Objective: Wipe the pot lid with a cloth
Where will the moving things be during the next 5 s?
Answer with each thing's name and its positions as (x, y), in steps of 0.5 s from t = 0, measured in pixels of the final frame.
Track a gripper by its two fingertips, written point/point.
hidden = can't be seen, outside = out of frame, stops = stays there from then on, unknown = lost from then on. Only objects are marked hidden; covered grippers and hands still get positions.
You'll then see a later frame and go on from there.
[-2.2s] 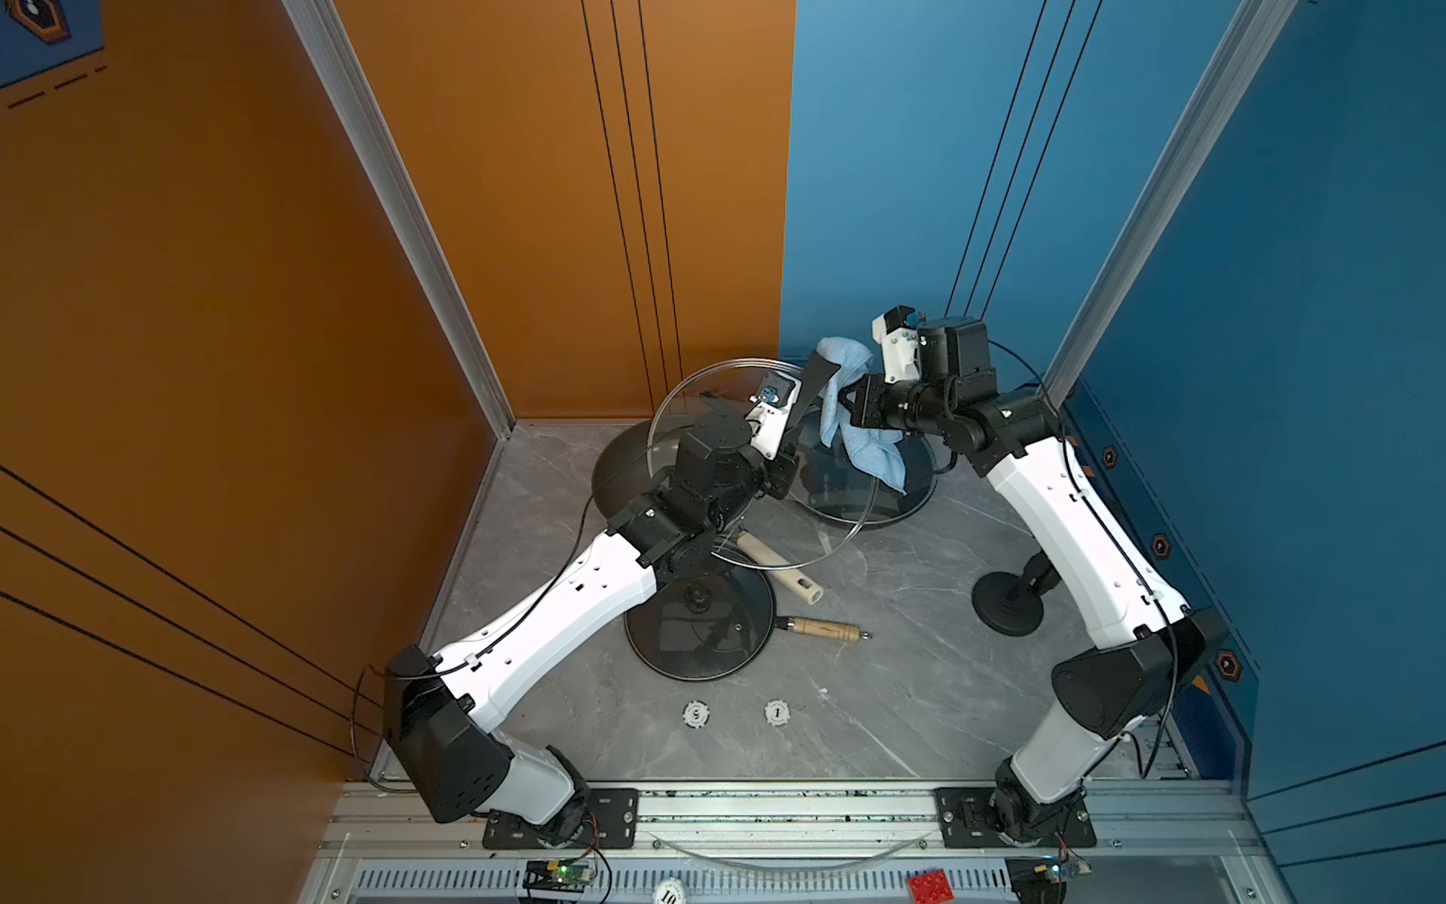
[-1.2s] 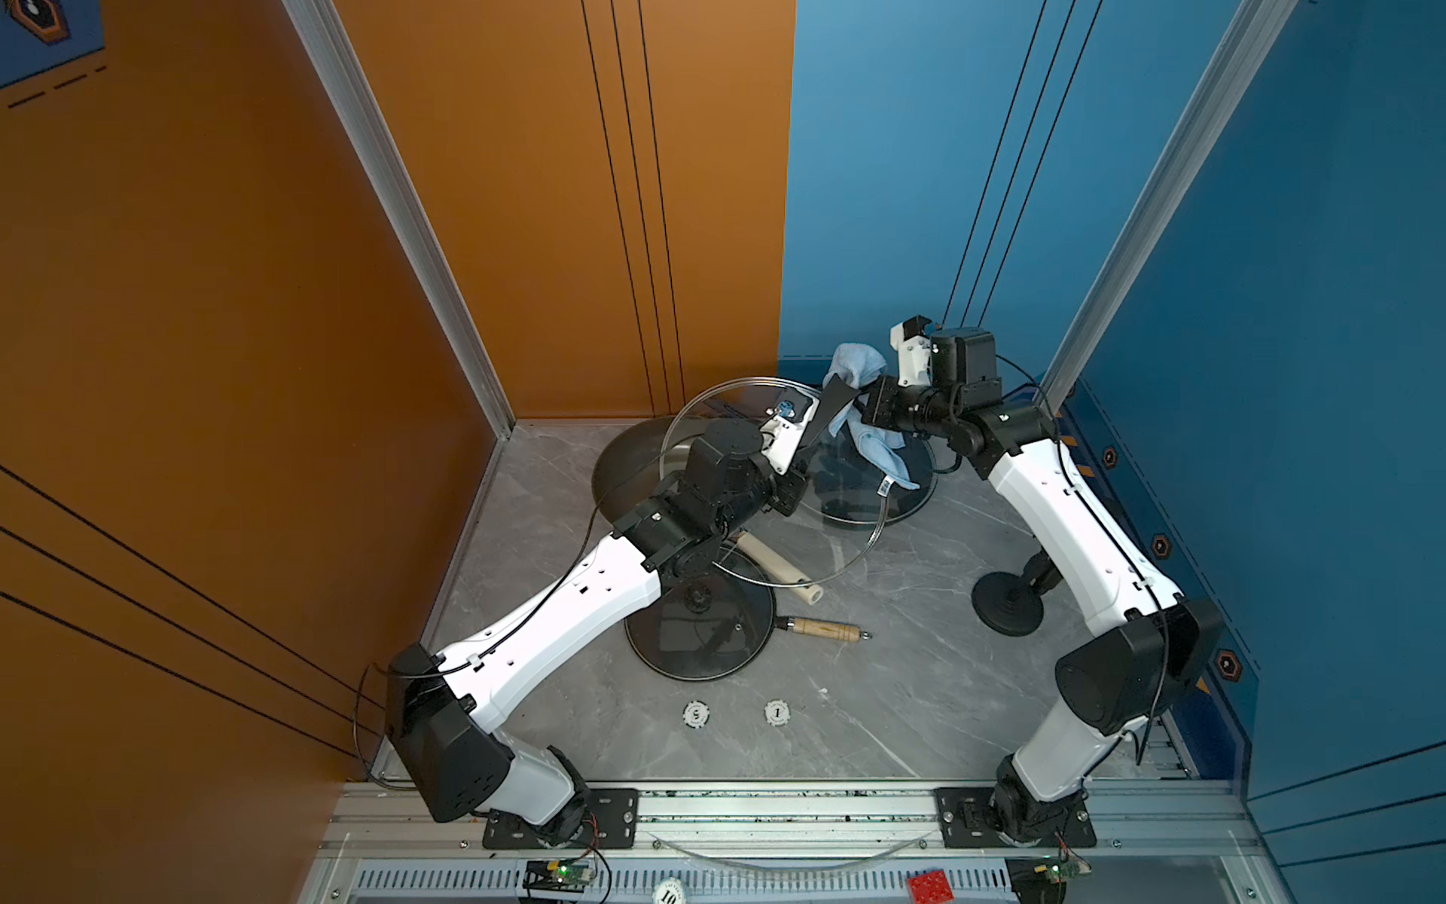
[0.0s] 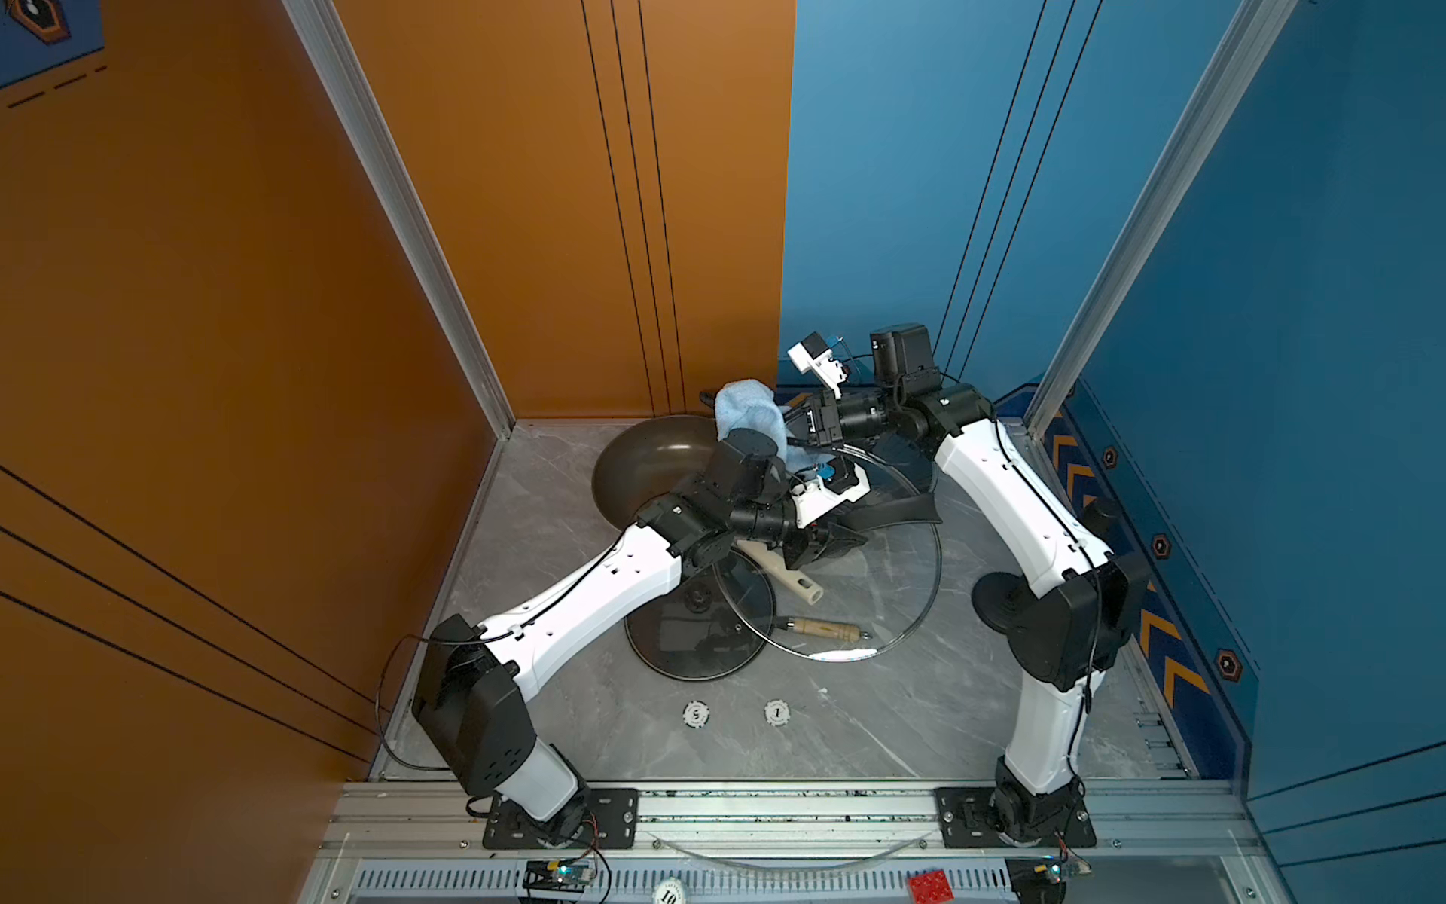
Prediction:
light blue cloth: (755, 425) (741, 472) (784, 465) (820, 449) (807, 426) (791, 418) (796, 438) (823, 459) (798, 443) (788, 438) (806, 457)
large glass lid with long handle: (829, 551) (809, 567) (793, 571) (778, 548) (770, 533) (772, 536) (767, 534) (756, 520) (748, 505) (750, 496) (747, 492)
robot's left gripper: (859, 519)/(864, 539) (844, 542)/(847, 562) (825, 536)/(831, 556) (796, 513)/(804, 532) (795, 493)/(804, 512) (808, 504)/(815, 524) (792, 493)/(800, 513) (777, 478)/(788, 496) (765, 461)/(778, 478) (760, 446)/(776, 458) (762, 439)/(779, 451)
robot's right gripper: (763, 435)/(764, 436) (751, 493)/(752, 493) (791, 477)/(793, 476) (837, 477)/(840, 477) (811, 430)/(813, 430) (724, 446)/(726, 446) (807, 448)/(809, 449) (811, 462)/(813, 463) (789, 448)/(791, 448) (770, 451)/(772, 451) (792, 459)/(794, 459)

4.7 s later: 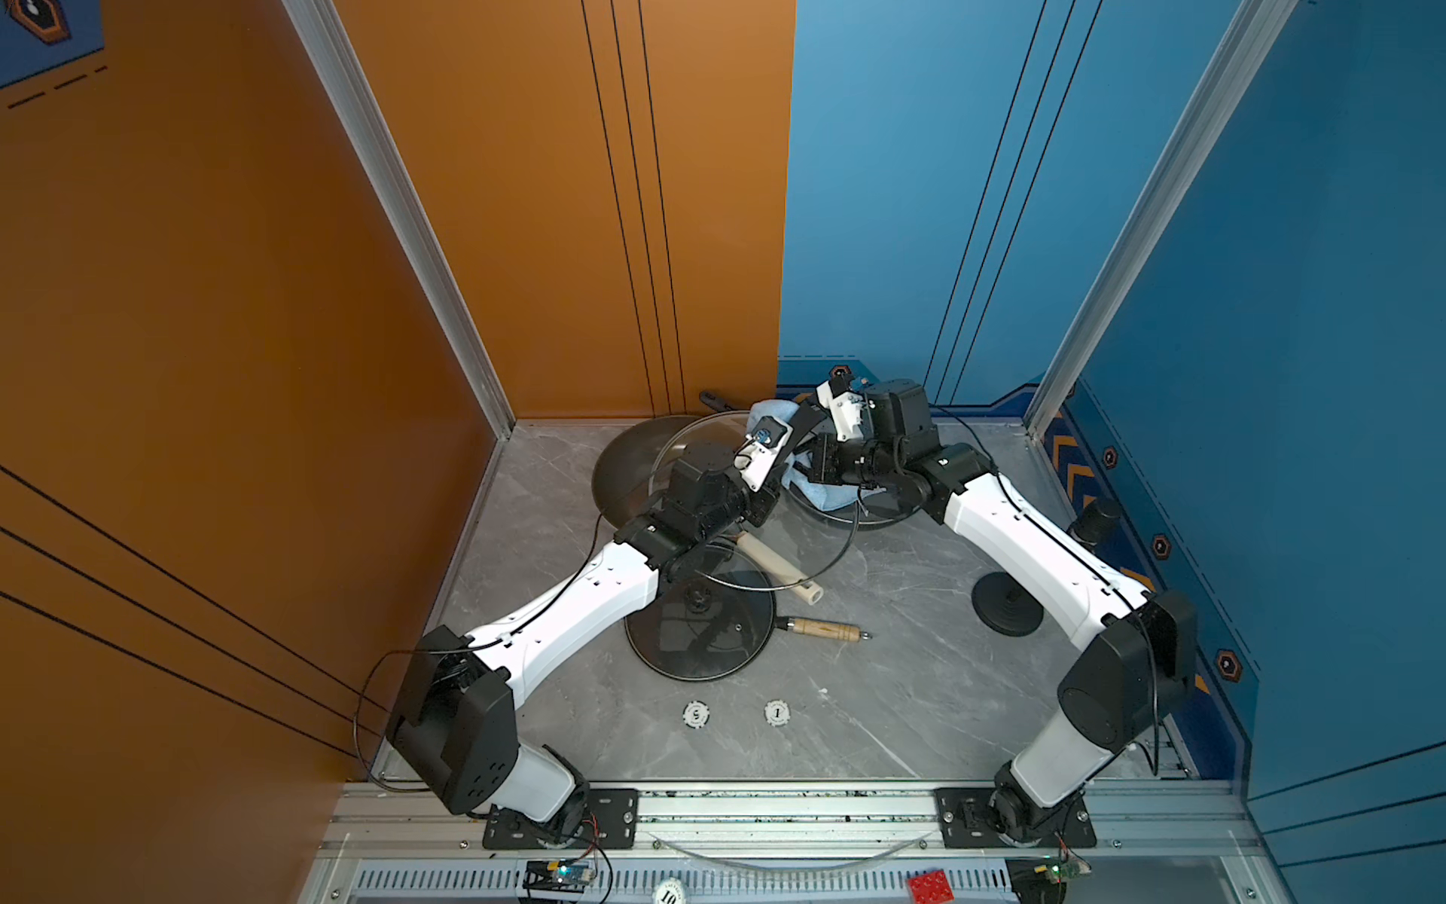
light blue cloth: (793, 452) (818, 461) (793, 467) (771, 472) (762, 471) (784, 457) (853, 438) (910, 459) (937, 463) stops
large glass lid with long handle: (755, 499) (741, 486) (729, 452) (715, 427) (696, 436) (672, 443) (657, 456) (665, 475) stops
robot's left gripper: (766, 451)/(782, 463) (756, 438)/(773, 449) (741, 404)/(759, 411) (698, 370)/(717, 369) (688, 371)/(708, 367) (658, 403)/(678, 401) (643, 408)/(663, 407) (654, 453)/(670, 454) (666, 441)/(682, 441) stops
robot's right gripper: (786, 459)/(788, 459) (810, 462)/(813, 463) (792, 468)/(794, 469) (749, 477)/(751, 477) (713, 470)/(715, 470) (797, 440)/(799, 440) (857, 425)/(859, 425) (921, 459)/(924, 460) (946, 463)/(949, 464) stops

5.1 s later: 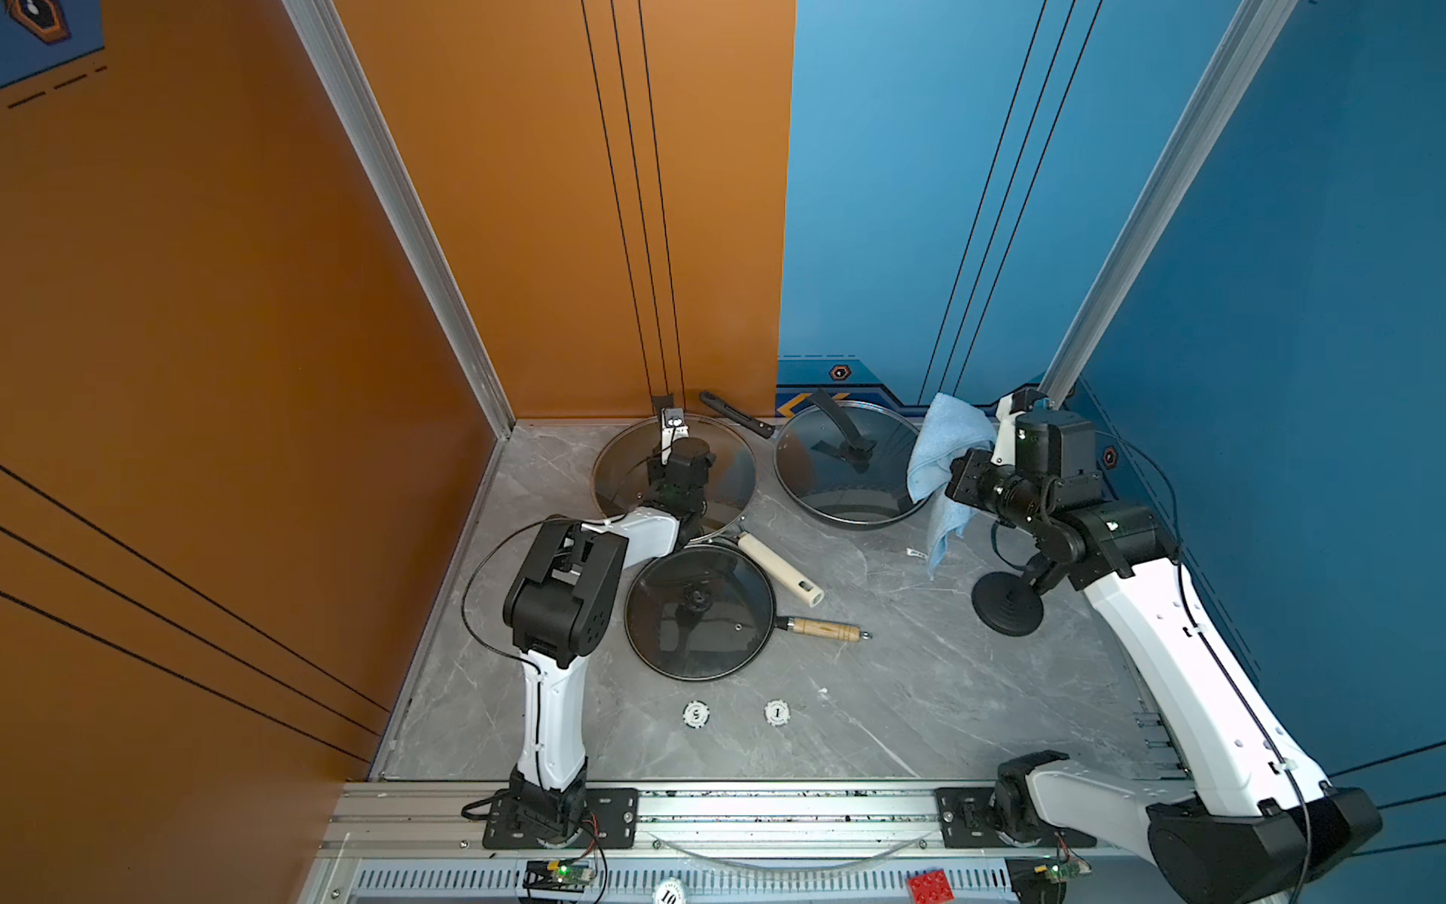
light blue cloth: (949, 466) (951, 470) (946, 467) (940, 459) (940, 459) (940, 459) (940, 459) (940, 459) (932, 457) (871, 444) (838, 435)
robot's left gripper: (664, 443)/(680, 442) (661, 446)/(677, 443) (659, 442)/(674, 439) (656, 441)/(672, 439) (653, 441)/(669, 439) (658, 440)/(674, 438) (662, 440)/(678, 438) (668, 441)/(684, 440) (658, 422)/(689, 420) (645, 414)/(706, 409) (687, 501)/(747, 493)
robot's right gripper: (954, 466)/(958, 467) (958, 468)/(961, 469) (954, 462)/(957, 463) (946, 455)/(949, 456) (945, 455)/(949, 456) (945, 455)/(949, 456) (945, 455)/(949, 456) (945, 455)/(949, 456) (942, 455)/(945, 456) (874, 444)/(876, 445) (839, 427)/(842, 428)

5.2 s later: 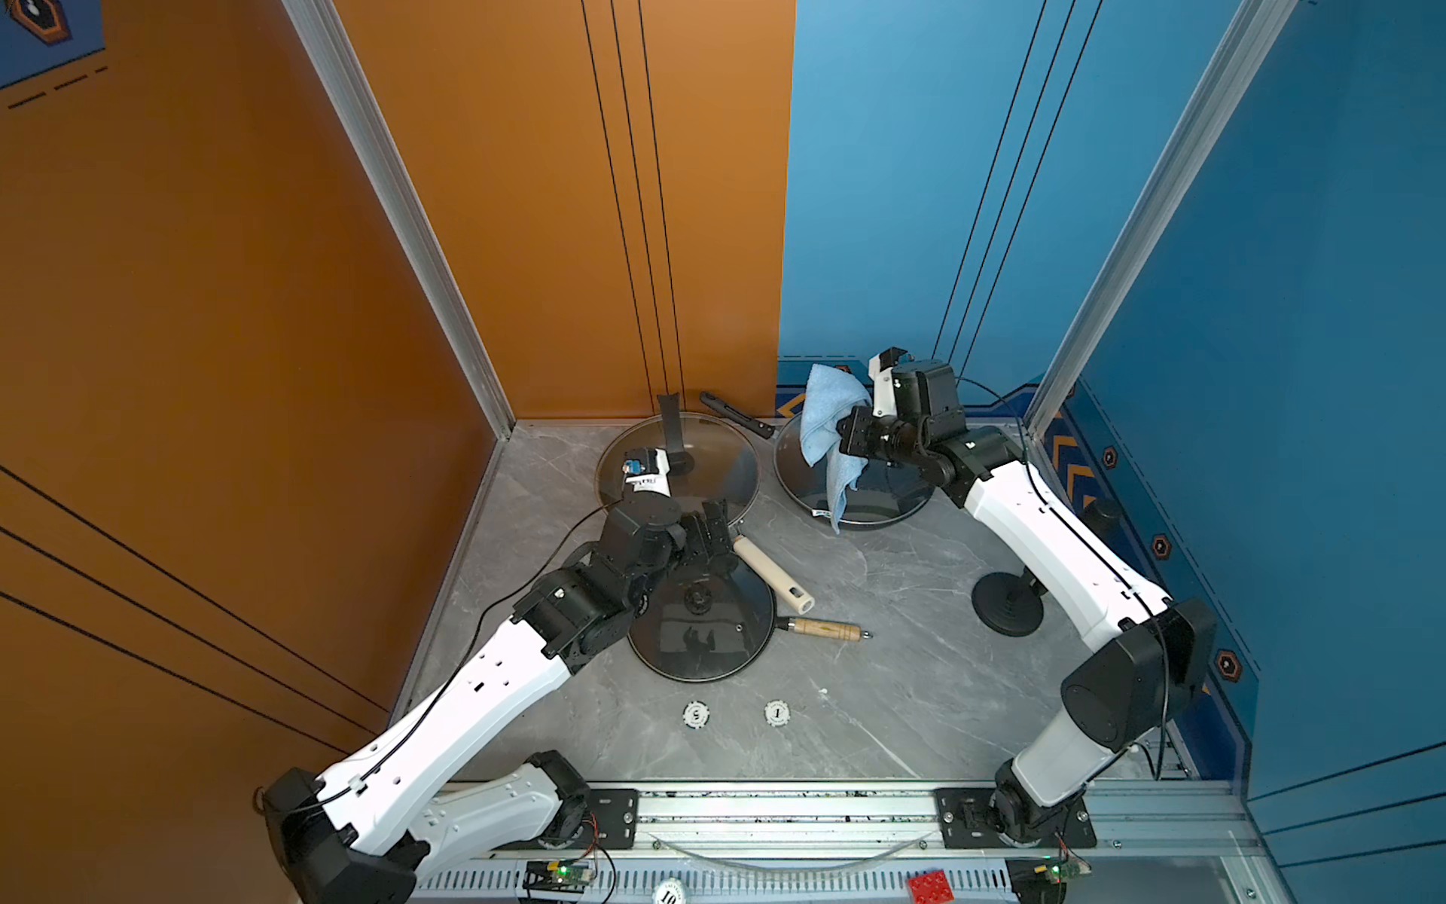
light blue cloth: (834, 432) (840, 434) (856, 439) (870, 450) (874, 466) (874, 466) (872, 438) (834, 434) (795, 425) (728, 453) (734, 424)
small glass lid with knob: (700, 610) (700, 610) (700, 610) (700, 610) (697, 611) (685, 617) (662, 576) (666, 497) (703, 436) (734, 407) (737, 397)
robot's left gripper: (664, 511)/(725, 504) (666, 582)/(717, 595) (685, 586)/(726, 595) (691, 588)/(729, 596) (692, 581)/(719, 583) (675, 584)/(693, 585) (636, 536)/(655, 535) (649, 465)/(660, 454) (691, 425)/(692, 410) (735, 404)/(731, 388) (746, 395)/(741, 379)
robot's right gripper: (839, 426)/(842, 426) (844, 425)/(847, 426) (864, 434)/(867, 435) (883, 458)/(886, 458) (879, 460)/(882, 460) (878, 459)/(882, 459) (878, 436)/(882, 437) (840, 429)/(843, 430) (801, 422)/(803, 422) (723, 460)/(725, 460) (721, 371)/(723, 371)

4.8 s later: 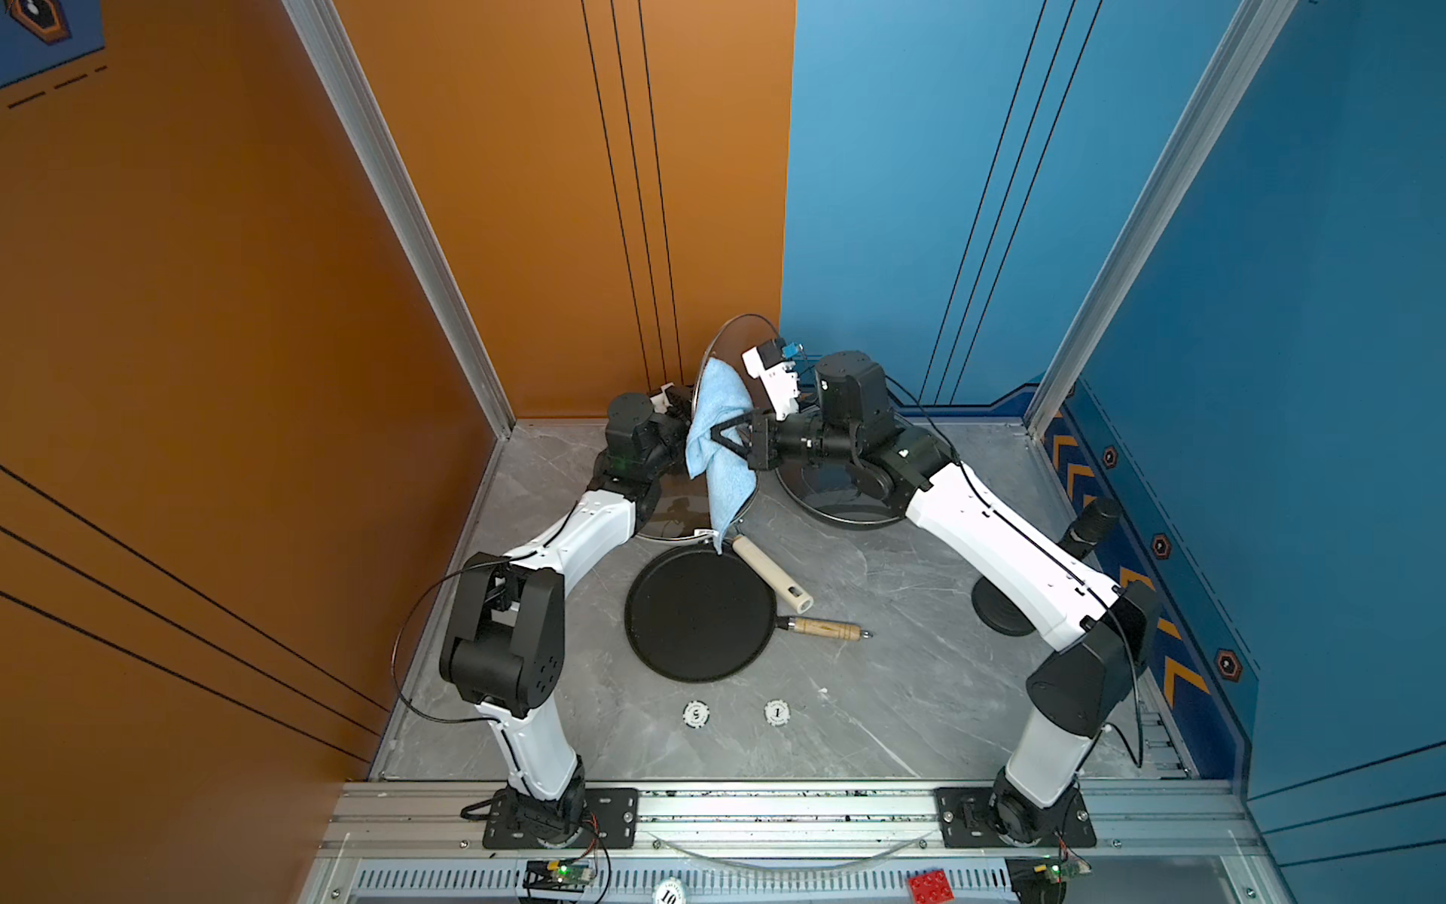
light blue cloth: (721, 443) (755, 396) (777, 419) (734, 399) (761, 433) (768, 408) (729, 359) (754, 431) (768, 393) (742, 348) (763, 420)
small glass lid with knob: (739, 400) (735, 392) (734, 387) (738, 377) (733, 364) (730, 358) (734, 365) stops
robot's left gripper: (742, 395)/(737, 380) (744, 393)/(739, 378) (734, 385)/(728, 370) (739, 367)/(733, 353) (734, 357)/(727, 343) (729, 348)/(722, 334) (735, 354)/(728, 340) (738, 367)/(732, 353) stops
robot's right gripper: (713, 433)/(715, 432) (751, 352)/(752, 352) (776, 424)/(778, 424) (731, 368)/(734, 368) (750, 450)/(752, 450) (774, 418)/(776, 418) (728, 340)/(730, 340) (750, 425)/(752, 426) (770, 415)/(773, 415) (746, 308)/(748, 309) (771, 427)/(773, 428)

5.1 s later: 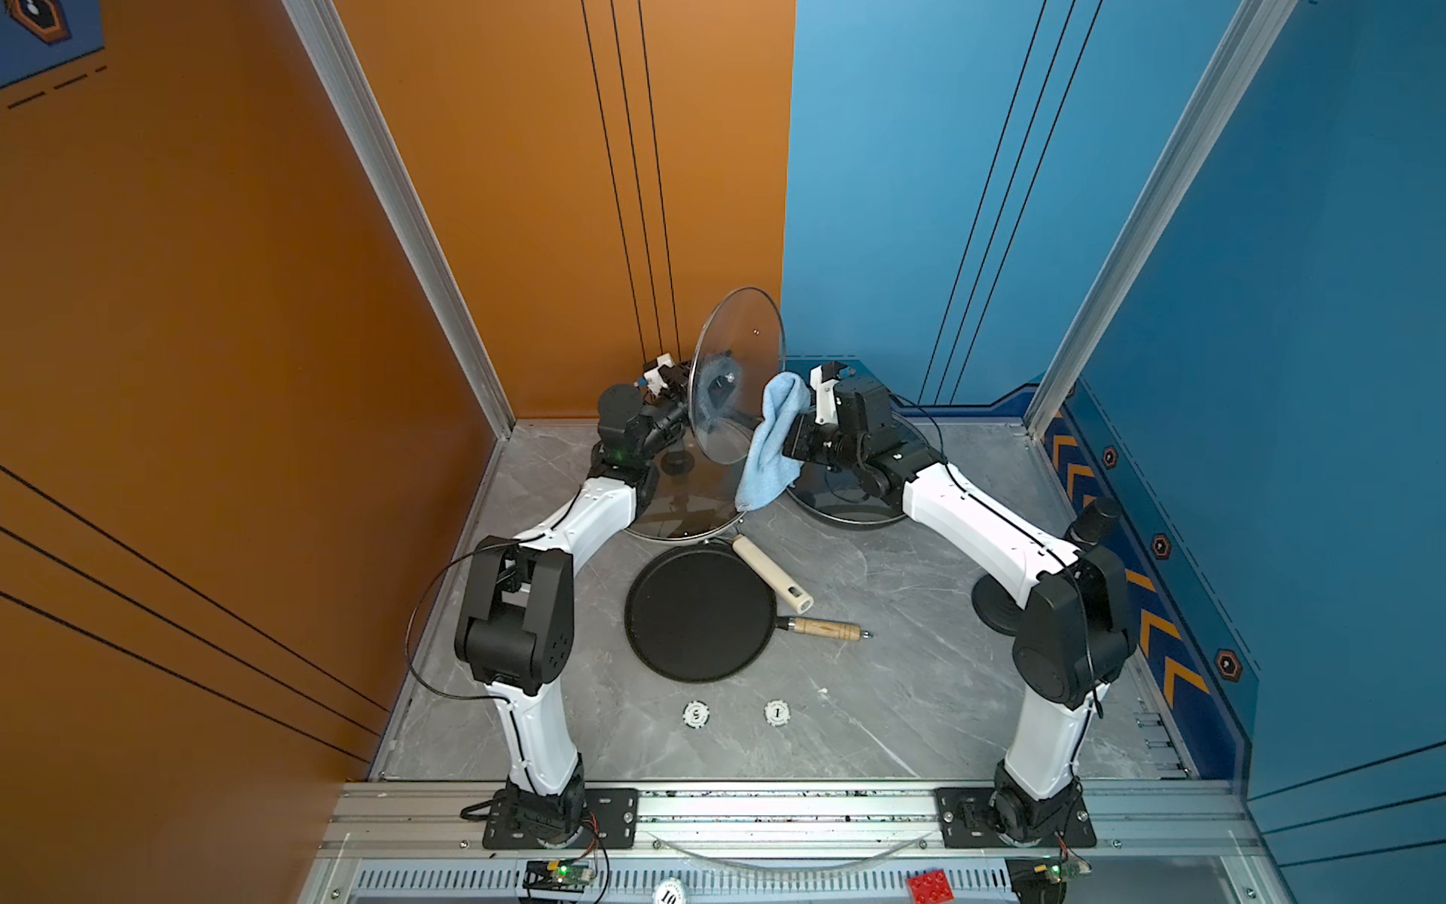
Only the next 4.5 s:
light blue cloth: (770, 441) (767, 328) (764, 376) (796, 405) (847, 386) (917, 398) (800, 447) (821, 462) (848, 417) (822, 425)
small glass lid with knob: (737, 375) (738, 377) (737, 377) (737, 384) (737, 395) (725, 450) (721, 434) (740, 432) (762, 455) (757, 450)
robot's left gripper: (738, 367)/(732, 353) (741, 369)/(735, 355) (738, 369)/(732, 355) (735, 368)/(731, 354) (728, 373)/(733, 361) (711, 414)/(729, 413) (726, 396)/(744, 398) (765, 405)/(783, 413) (787, 419)/(805, 429) (773, 406)/(792, 414)
robot's right gripper: (777, 429)/(779, 430) (776, 303)/(778, 304) (761, 357)/(763, 358) (782, 420)/(785, 421) (851, 379)/(854, 379) (921, 393)/(924, 394) (806, 442)/(808, 442) (807, 461)/(810, 461) (850, 417)/(853, 417) (812, 434)/(814, 434)

